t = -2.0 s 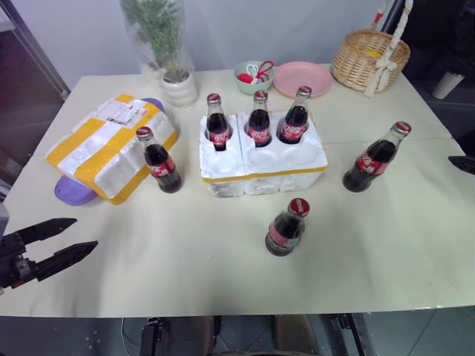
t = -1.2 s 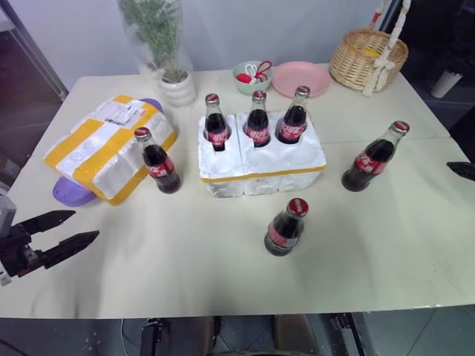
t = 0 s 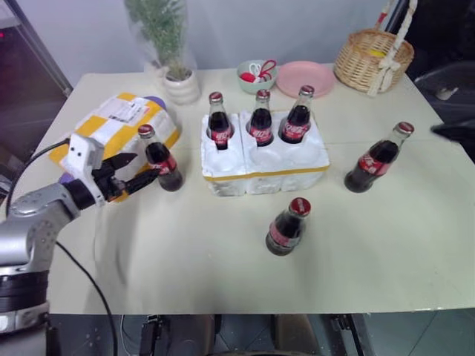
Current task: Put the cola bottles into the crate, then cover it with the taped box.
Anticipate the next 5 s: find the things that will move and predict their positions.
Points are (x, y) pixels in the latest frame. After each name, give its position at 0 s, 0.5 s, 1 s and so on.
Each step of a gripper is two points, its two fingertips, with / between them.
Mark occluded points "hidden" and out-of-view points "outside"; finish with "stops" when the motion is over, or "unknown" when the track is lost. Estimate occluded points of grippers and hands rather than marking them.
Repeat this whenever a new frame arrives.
glass cola bottle: (160, 162) (160, 162) (159, 156) (173, 138) (214, 116) (226, 134) (227, 146) stops
glass cola bottle: (286, 228) (286, 228) (286, 228) (286, 228) (286, 228) (286, 228) (286, 228) (286, 228) (286, 228) (290, 224) (318, 154)
left gripper: (137, 154)/(161, 171) (154, 151)/(175, 166) (159, 151)/(177, 165) (174, 139)/(188, 152) (219, 117)/(226, 135) (232, 134)/(236, 158) (226, 129)/(232, 157) (196, 170)/(187, 207) (216, 172)/(209, 212) (218, 170)/(212, 209) (220, 165)/(215, 204)
right gripper: (414, 80)/(430, 129) (376, 103)/(390, 154) (365, 117)/(375, 163) (362, 126)/(368, 170) (363, 125)/(364, 167) (361, 135)/(353, 171) (361, 129)/(350, 165) (362, 188)/(350, 225) (308, 214)/(298, 249) (299, 212)/(285, 239) (319, 152)/(298, 174)

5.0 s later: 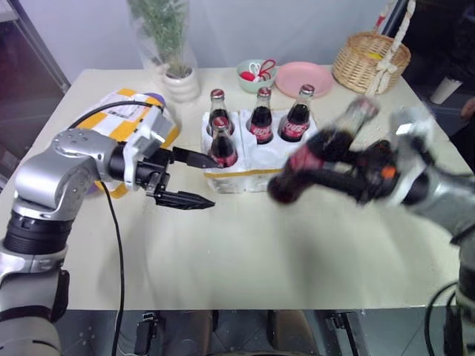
glass cola bottle: (318, 154) (288, 113) (266, 142) stops
glass cola bottle: (374, 160) (374, 160) (374, 160) (374, 160) (377, 153) (390, 115) (403, 78) (377, 76) (344, 105) (312, 134) (306, 140)
left gripper: (220, 165)/(215, 204) (220, 160)/(217, 198) (221, 153)/(220, 191) (206, 139)/(212, 174) (200, 136)/(208, 171) (201, 133)/(210, 168) (202, 130)/(211, 165) (196, 130)/(207, 165) (182, 132)/(196, 167) (169, 135)/(186, 169) (91, 147)/(116, 180)
right gripper: (319, 152)/(298, 174) (286, 112)/(269, 124) (270, 132)/(253, 155) (357, 114)/(331, 135) (406, 157)/(371, 164) (404, 113)/(371, 122) (403, 69)/(372, 80) (369, 71)/(341, 83) (346, 98)/(320, 112) (323, 124)/(299, 141) (364, 100)/(350, 124)

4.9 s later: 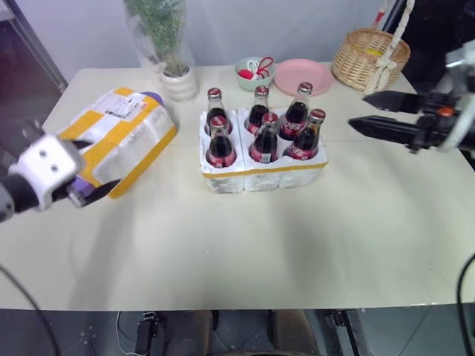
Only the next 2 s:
white foam box with yellow tape: (113, 142) (113, 142) (113, 142) (113, 132) (198, 58)
left gripper: (94, 143)/(121, 180) (83, 163)/(95, 180) (91, 161)/(99, 173) (87, 146)/(95, 157) (133, 68)/(139, 81)
right gripper: (362, 99)/(347, 122) (371, 105)/(361, 133) (385, 106)/(378, 140) (398, 111)/(390, 145) (400, 123)/(388, 153)

